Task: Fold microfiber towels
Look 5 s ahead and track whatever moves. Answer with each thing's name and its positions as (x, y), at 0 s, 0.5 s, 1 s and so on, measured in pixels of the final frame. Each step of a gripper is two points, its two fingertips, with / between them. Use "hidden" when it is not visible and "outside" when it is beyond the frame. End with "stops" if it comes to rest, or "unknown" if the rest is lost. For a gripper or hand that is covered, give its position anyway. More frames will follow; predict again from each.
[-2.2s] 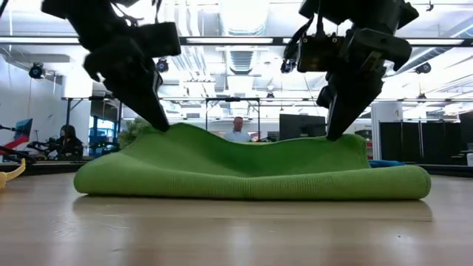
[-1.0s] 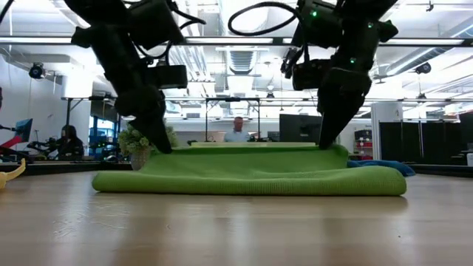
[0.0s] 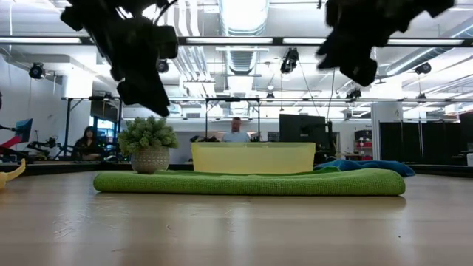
green microfiber towel: (250, 183) (250, 183) (251, 183) (254, 183) (255, 184) (260, 189) (264, 193) (266, 195) (262, 195) (211, 193) (218, 194)
robot's left gripper: (167, 113)/(167, 105) (165, 131)/(167, 120) (138, 172)/(139, 166) (160, 122)/(160, 111) (202, 161)/(204, 160) (164, 188)/(165, 188) (197, 137)/(198, 134) (319, 138)/(321, 136) (311, 180)/(314, 178) (237, 157)/(240, 158) (180, 194)/(177, 196)
robot's right gripper: (317, 55)/(317, 65) (324, 88)/(324, 96) (348, 182)/(349, 184) (339, 93)/(340, 97) (357, 26)/(357, 31) (363, 33)/(362, 38) (373, 49)/(372, 53) outside outside outside outside

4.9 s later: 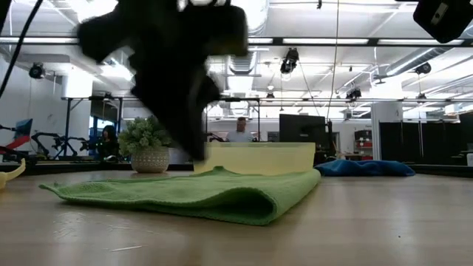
green microfiber towel: (203, 193) (275, 198) (275, 198) (275, 198) (275, 198) (275, 199) (276, 199) (277, 198) (274, 197) (270, 195) (268, 193)
robot's left gripper: (195, 171)/(192, 172) (295, 160)/(298, 157) (178, 106)/(173, 103) (106, 119)/(71, 119) (134, 180)/(75, 195) (140, 210)/(80, 229) (98, 226)/(96, 227) (112, 168)/(112, 168) (122, 147)/(122, 147) (127, 147)/(127, 147) (130, 143)/(130, 143)
robot's right gripper: outside outside outside (403, 12)/(397, 20) outside/(398, 5) outside/(399, 7) (405, 1)/(399, 10) (380, 30)/(376, 37) (469, 49)/(450, 59) outside outside

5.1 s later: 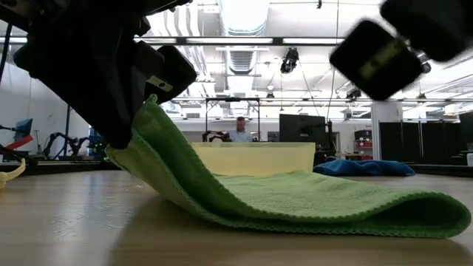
green microfiber towel: (268, 192) (268, 191) (268, 191) (269, 191) (271, 191) (268, 188) (254, 164) (272, 106) (271, 128) (268, 145) (263, 156)
robot's left gripper: (129, 143)/(129, 143) (132, 140)/(132, 140) (133, 139)/(133, 139) (137, 137)/(137, 137) (137, 136)/(137, 136) (137, 137)/(137, 137) (140, 111)/(140, 111) (94, 60)/(94, 60) (126, 66)/(126, 66) (162, 109)/(162, 109) (189, 113)/(189, 113)
robot's right gripper: outside outside outside/(345, 33) outside/(365, 172) outside/(372, 220) (445, 242)/(411, 227) (419, 181)/(419, 181) outside (435, 39)/(435, 39) (373, 100)/(373, 100) (346, 132)/(346, 132)

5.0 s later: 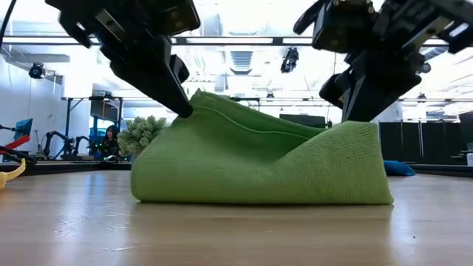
green microfiber towel: (262, 157) (266, 162) (255, 169) (254, 174) (255, 178) (256, 181) (259, 181) (261, 181) (265, 178) (261, 171) (246, 158)
robot's left gripper: (190, 114)/(190, 114) (200, 124)/(200, 124) (185, 148)/(185, 148) (193, 133)/(195, 132) (160, 47)/(162, 35) (127, 65)/(126, 53) (121, 78)/(120, 67) (122, 86)/(121, 76) (122, 96)/(122, 86) (122, 103)/(122, 95) (122, 109)/(122, 102)
robot's right gripper: (345, 134)/(345, 134) (331, 136)/(331, 136) (326, 147)/(324, 147) (315, 121)/(311, 130) (325, 30)/(318, 50) (342, 110)/(314, 128) (364, 198)/(333, 194) (344, 203)/(325, 189) (344, 196)/(335, 188) (326, 165)/(325, 165) (311, 149)/(310, 149)

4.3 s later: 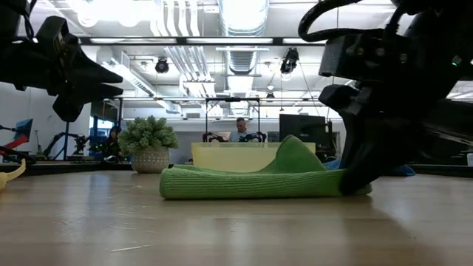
green microfiber towel: (268, 177) (253, 164) (238, 151) (211, 123) (204, 114) (205, 105) (219, 100) (214, 101) (219, 93) (226, 83) (233, 87)
robot's left gripper: (122, 100)/(122, 91) (122, 106)/(122, 99) (121, 111)/(122, 104) (130, 62)/(129, 47) (129, 27)/(123, 9) (184, 40)/(183, 15) (199, 77)/(206, 60) (197, 87)/(205, 70) (178, 91)/(178, 90) (182, 50)/(182, 50) (205, 66)/(205, 66)
robot's right gripper: (339, 190)/(339, 189) (312, 147)/(312, 147) (287, 105)/(287, 106) (253, 58)/(253, 58) (230, 44)/(231, 45) (230, 48)/(230, 48) (230, 42)/(230, 42) (230, 42)/(231, 42) (238, 48)/(238, 48) (257, 47)/(257, 47) (273, 61)/(273, 61)

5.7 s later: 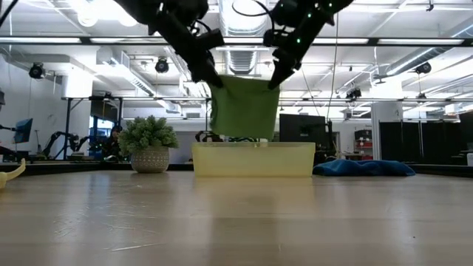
green microfiber towel: (244, 107) (248, 137) (246, 150) (248, 153) (251, 156) (253, 159) stops
robot's left gripper: (220, 84)/(220, 84) (220, 114)/(220, 114) (212, 132)/(212, 132) (212, 137)/(212, 137) (212, 142)/(212, 142) (204, 139)/(203, 140) (199, 100)/(201, 99) (161, 63)/(164, 57) (140, 62)/(144, 53) (144, 74)/(149, 66) (158, 68)/(162, 60)
robot's right gripper: (271, 89)/(271, 89) (278, 120)/(278, 120) (279, 136)/(279, 136) (281, 139)/(281, 139) (284, 144)/(284, 144) (293, 142)/(293, 145) (275, 112)/(276, 117) (250, 146)/(250, 146) (246, 161)/(246, 161) (251, 155)/(251, 156) (267, 158)/(267, 158)

